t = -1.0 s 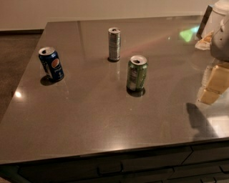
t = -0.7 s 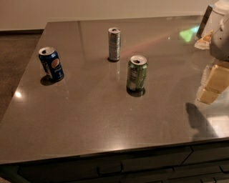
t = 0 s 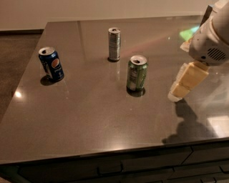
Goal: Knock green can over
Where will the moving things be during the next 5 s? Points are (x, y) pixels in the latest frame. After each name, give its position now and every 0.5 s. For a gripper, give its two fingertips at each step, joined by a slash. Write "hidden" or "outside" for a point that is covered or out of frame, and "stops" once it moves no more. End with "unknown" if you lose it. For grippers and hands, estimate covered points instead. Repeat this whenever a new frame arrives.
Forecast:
green soda can: (137, 73) (137, 73) (137, 73) (137, 73) (137, 73) (137, 71) (141, 65) (142, 62) (142, 63) (143, 67) (143, 70)
robot gripper: (171, 100)/(178, 78) (151, 96)/(159, 78) (136, 93)/(145, 76) (130, 86)/(141, 70) (127, 80)/(138, 62) (129, 74)/(137, 62) (133, 68)/(140, 57) (135, 67)/(141, 56) (137, 70)/(141, 58) (138, 75)/(142, 62) (139, 79)/(142, 65)

